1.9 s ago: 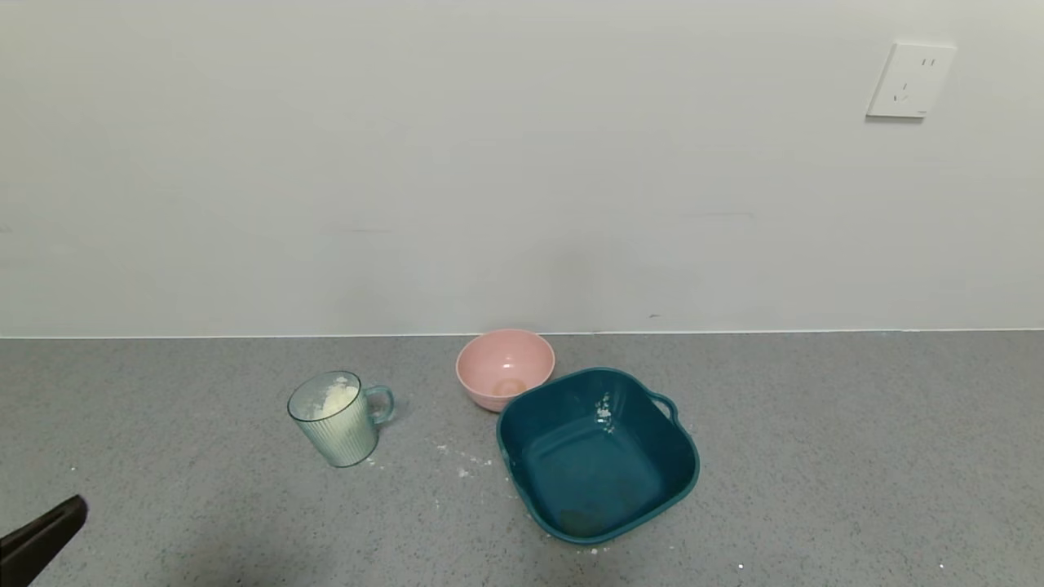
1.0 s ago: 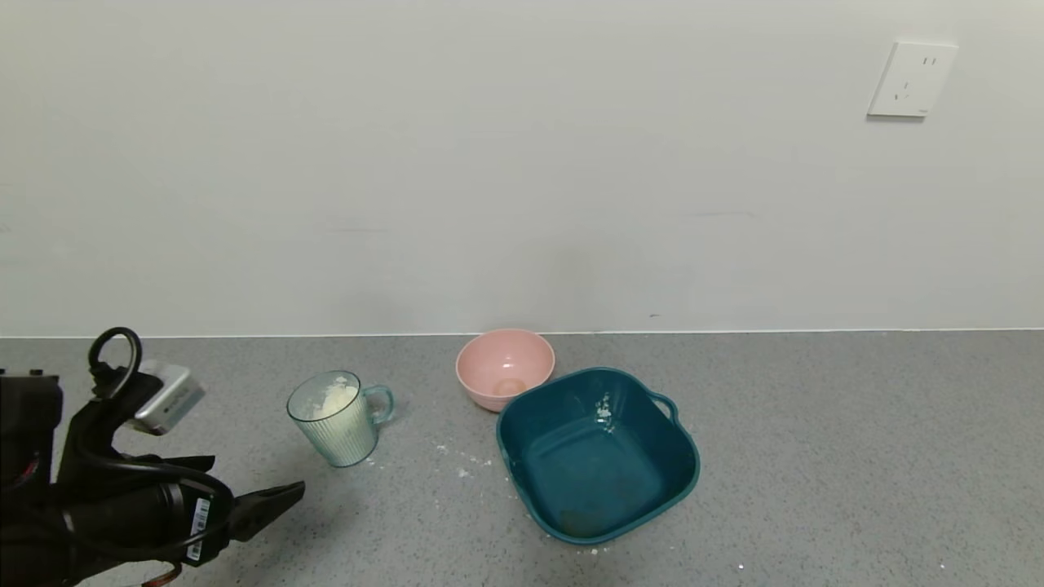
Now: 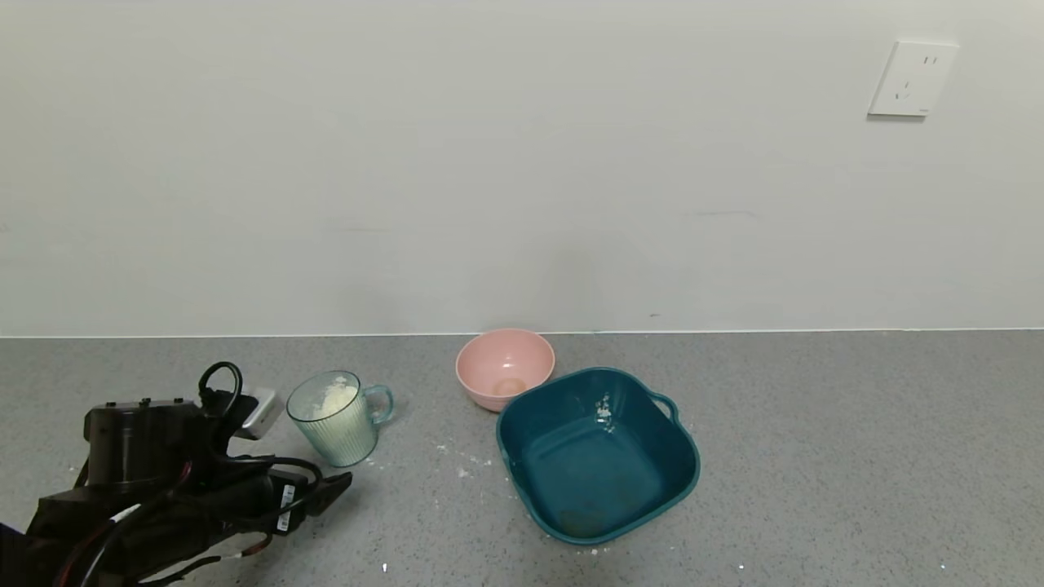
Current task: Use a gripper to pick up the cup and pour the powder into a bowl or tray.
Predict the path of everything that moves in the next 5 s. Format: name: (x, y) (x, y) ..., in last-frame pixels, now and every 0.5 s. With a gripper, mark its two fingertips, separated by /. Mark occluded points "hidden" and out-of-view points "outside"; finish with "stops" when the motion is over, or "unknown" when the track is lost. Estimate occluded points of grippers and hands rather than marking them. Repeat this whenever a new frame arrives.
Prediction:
clear ribbed glass cup: (339, 419) (339, 419) (339, 419) (339, 419) (339, 419) (341, 418) (343, 418) (343, 416) (336, 408) (330, 374) (355, 303)
white powder: (341, 424) (341, 424) (341, 424) (341, 424) (341, 424) (342, 423) (343, 423) (343, 421) (336, 413) (332, 379) (355, 310)
robot's left gripper: (268, 459)/(343, 474) (284, 437)/(355, 450) (296, 449)/(364, 462) (293, 436)/(362, 446) (299, 426)/(366, 434) (306, 423)/(371, 431) (317, 424)/(367, 432) (318, 424)/(365, 431) (312, 419)/(360, 426) (295, 387)/(349, 395) (320, 315)/(382, 329)

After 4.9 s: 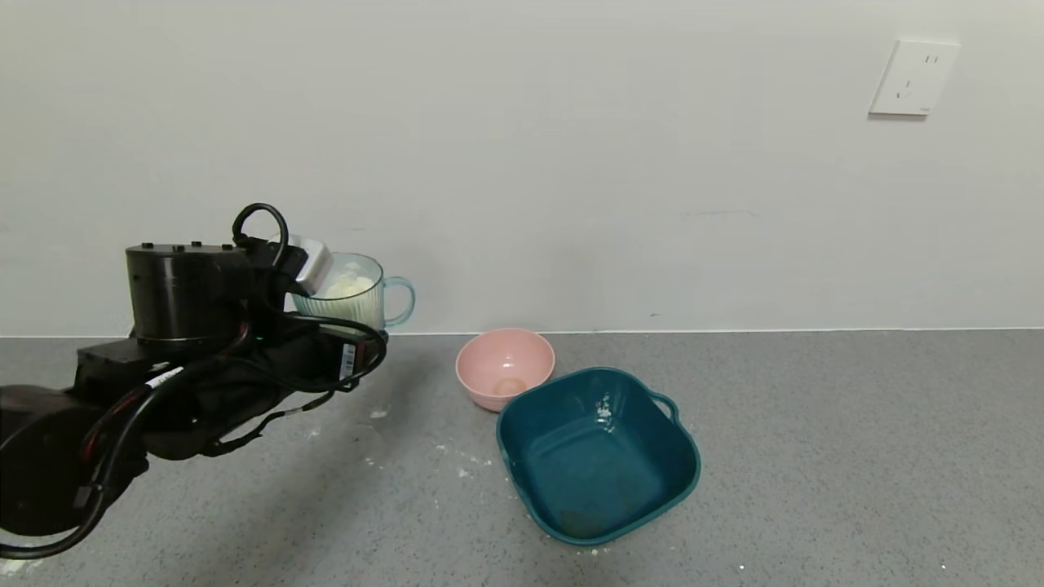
clear ribbed glass cup: (347, 305) (402, 292) (438, 302) (460, 318) (484, 342) (499, 360) (508, 371) (512, 380) (515, 382) stops
white powder: (347, 311) (400, 301) (433, 310) (452, 324) hidden hidden hidden hidden (505, 383) (508, 378) (512, 377)
robot's left gripper: (313, 318)/(375, 332) (357, 301)/(420, 323) (384, 304)/(443, 336) (403, 314)/(454, 353) (436, 327)/(477, 375) (459, 340)/(489, 392) (477, 348)/(499, 402) (480, 352)/(492, 407) (491, 349)/(495, 404) (499, 344)/(500, 399) (507, 339)/(499, 394)

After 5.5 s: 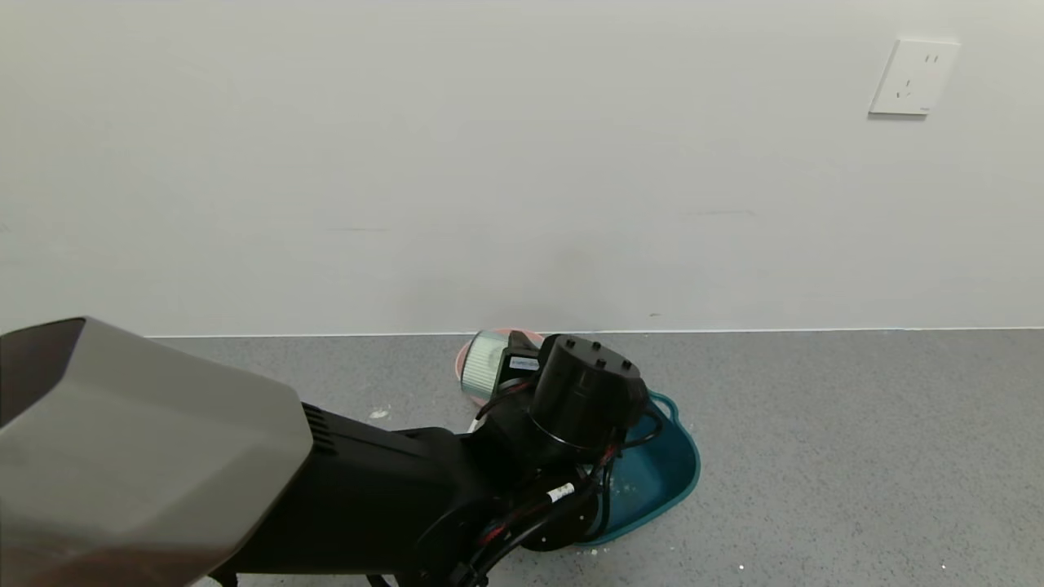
clear ribbed glass cup: (520, 373) (520, 373) (519, 373) (519, 374) (518, 378) (518, 380) (520, 379) (522, 376) (523, 370) (523, 364) (506, 357)
white powder: (516, 377) (517, 378) (518, 379) (519, 381) (522, 387) (524, 391) (527, 391) (535, 403) (556, 438) (577, 473) (584, 484)
robot's left gripper: (508, 337)/(495, 393) (509, 337)/(492, 393) (510, 337)/(492, 392) (509, 338)/(491, 393) (511, 339)/(490, 395) (517, 346)/(494, 401) (517, 347)/(494, 403) (520, 340)/(503, 395) (521, 337)/(515, 392) (503, 336)/(513, 392) (470, 335)/(501, 388)

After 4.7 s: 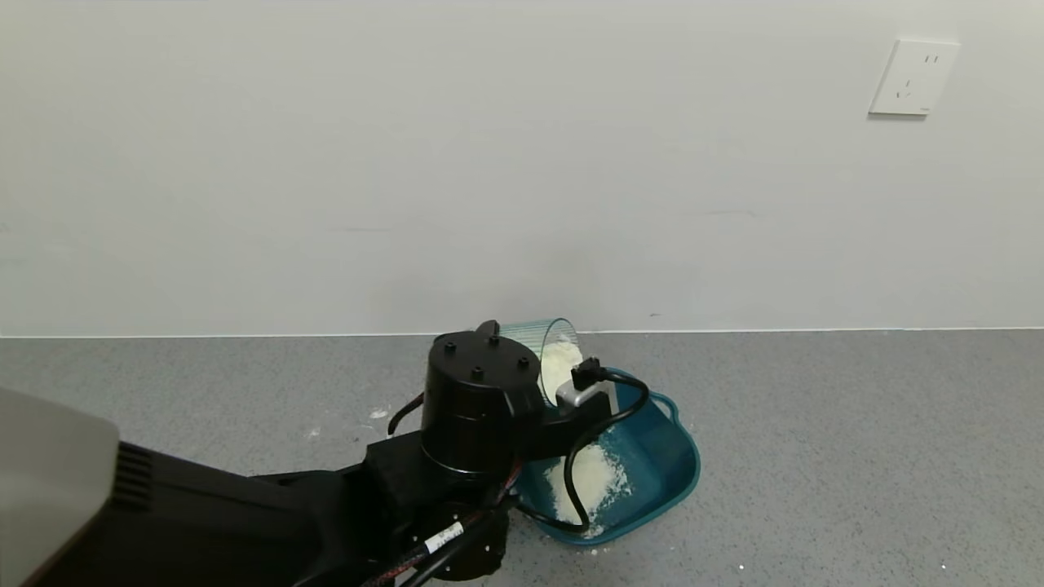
clear ribbed glass cup: (524, 362) (497, 354) (469, 347) (419, 344) (374, 341) (369, 342) (375, 356) (380, 371) (383, 380) stops
robot's left gripper: (486, 330)/(503, 387) (465, 339)/(504, 388) (438, 336)/(488, 374) (390, 354)/(442, 381) (343, 349)/(391, 368) (353, 349)/(397, 361) (358, 366)/(400, 376) (361, 375)/(401, 384) (364, 385)/(404, 394) (358, 385)/(408, 396) (345, 392)/(401, 405)

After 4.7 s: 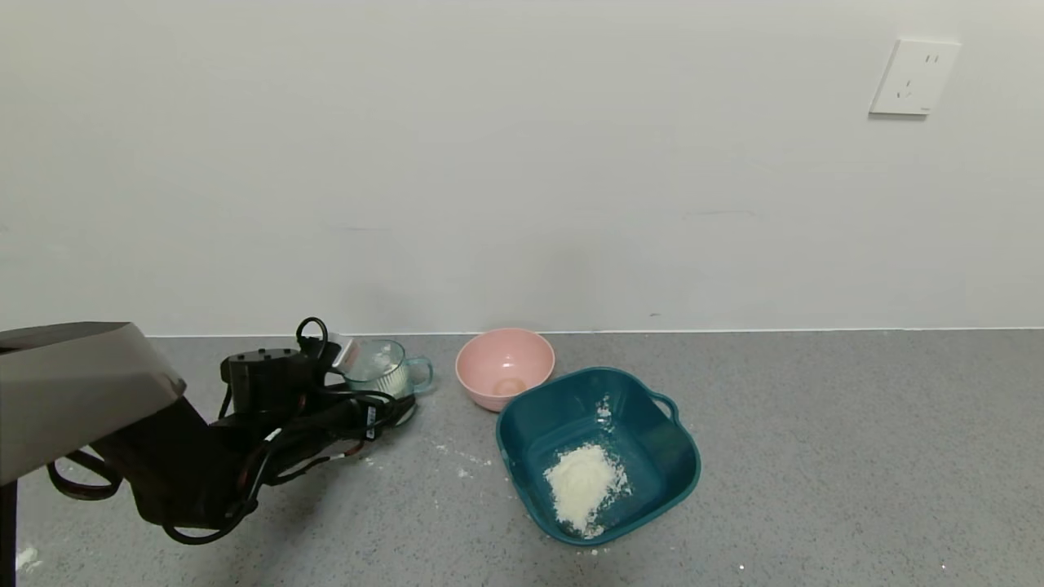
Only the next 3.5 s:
robot's left gripper: (354, 386)/(407, 398) (329, 384)/(390, 397) (258, 368)/(337, 384) (72, 407)/(191, 433) outside outside outside outside

